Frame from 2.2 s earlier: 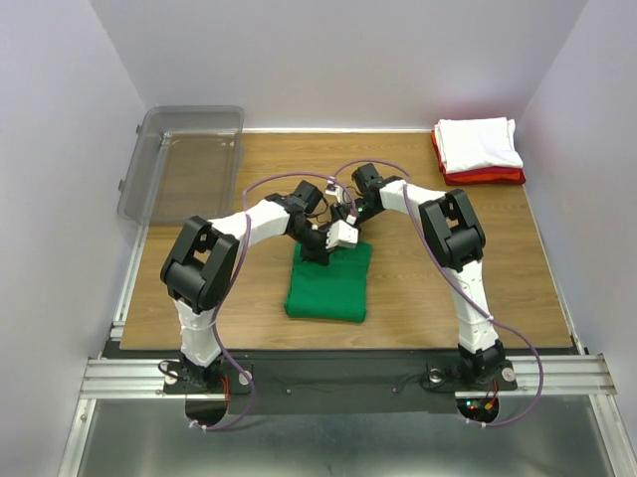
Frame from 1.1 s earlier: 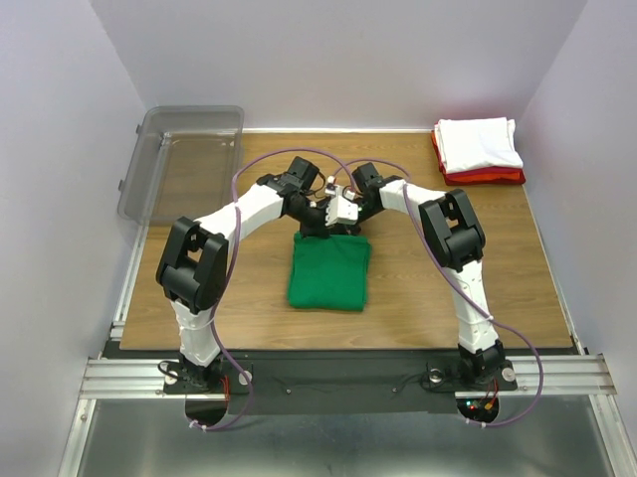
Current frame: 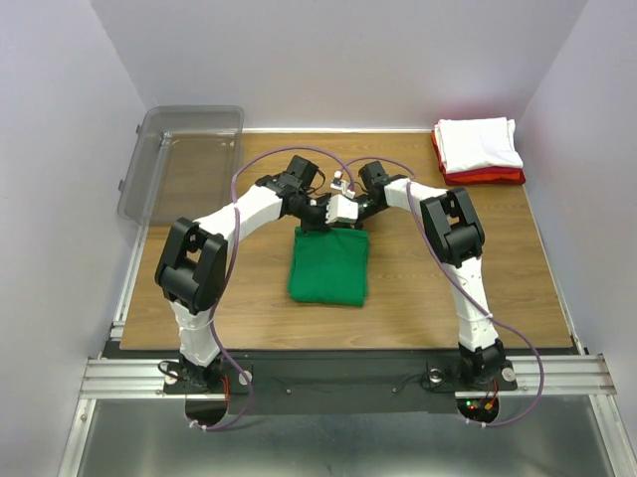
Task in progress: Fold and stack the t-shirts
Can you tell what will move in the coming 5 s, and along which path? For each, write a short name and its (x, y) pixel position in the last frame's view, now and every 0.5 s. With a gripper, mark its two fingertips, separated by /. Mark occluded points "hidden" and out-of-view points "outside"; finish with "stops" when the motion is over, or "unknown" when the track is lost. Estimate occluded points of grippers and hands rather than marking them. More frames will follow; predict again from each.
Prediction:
green t-shirt: (328, 266) (327, 262) (326, 258) (328, 256) (334, 246) (344, 229) (343, 230) (341, 232) (346, 231) (350, 227) (350, 222)
robot's left gripper: (329, 229)/(329, 229) (328, 227)/(328, 227) (323, 195)/(325, 204) (316, 232)/(320, 235) (316, 216)/(318, 216) (331, 211)/(333, 212) (325, 253)/(327, 253) (327, 253)/(328, 254) (316, 262)/(318, 263) (336, 188)/(338, 189) (322, 193)/(326, 192)
robot's right gripper: (329, 244)/(329, 244) (330, 239)/(330, 239) (364, 179)/(370, 178) (336, 239)/(339, 240) (354, 217)/(356, 218) (355, 207)/(358, 209) (359, 250)/(361, 252) (352, 249)/(354, 250) (362, 258)/(363, 260) (351, 195)/(353, 196) (358, 192)/(362, 193)

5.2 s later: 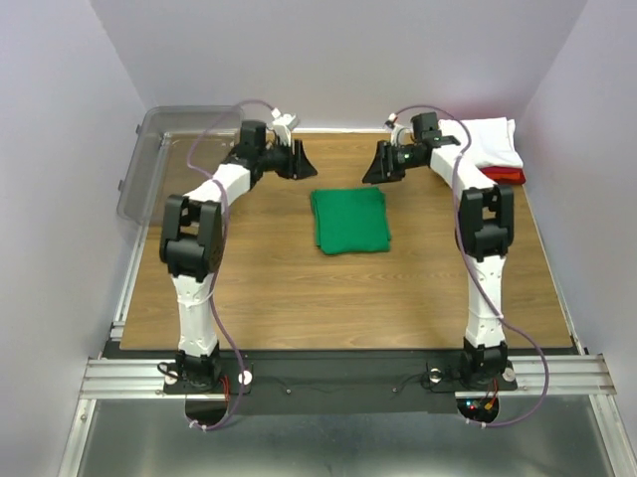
green t-shirt: (350, 221) (350, 221) (350, 221) (350, 219) (352, 219) (360, 216) (373, 201) (386, 187) (409, 165) (427, 149) (436, 124)
robot's left gripper: (310, 171)/(318, 173) (369, 210)/(373, 227) (377, 241)/(377, 259) (379, 243)/(379, 243) (384, 238)/(384, 238) (387, 235)/(387, 235) (386, 233)/(386, 233) (351, 204)/(358, 218) (337, 217)/(350, 239) stops
robot's right gripper: (362, 182)/(370, 183) (392, 200)/(403, 203) (402, 219)/(418, 228) (393, 229)/(404, 244) (376, 223)/(384, 238) (375, 210)/(379, 219) (376, 210)/(376, 210) (388, 174)/(388, 174) (422, 146)/(422, 146) (432, 130)/(432, 130) (441, 101)/(441, 101)

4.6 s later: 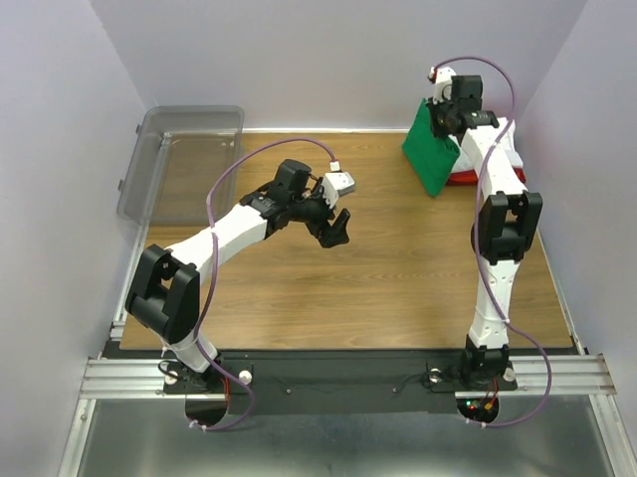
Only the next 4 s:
green t-shirt: (430, 147) (437, 118) (444, 119) (462, 134) (475, 138) (479, 141) stops
robot's left gripper: (335, 218)/(349, 240) (336, 218)/(349, 240) (336, 219)/(349, 241) (336, 221)/(349, 243) (335, 224)/(347, 246) (332, 225)/(344, 247) (323, 213)/(337, 235) (313, 203)/(328, 224) (271, 208)/(293, 225)
robot's right gripper: (434, 126)/(434, 126) (442, 98)/(442, 98) (451, 97)/(451, 97) (475, 111)/(475, 111) (498, 120)/(498, 120) (502, 128)/(518, 125) (500, 117)/(533, 115) (488, 115)/(520, 117) (435, 216)/(461, 217)

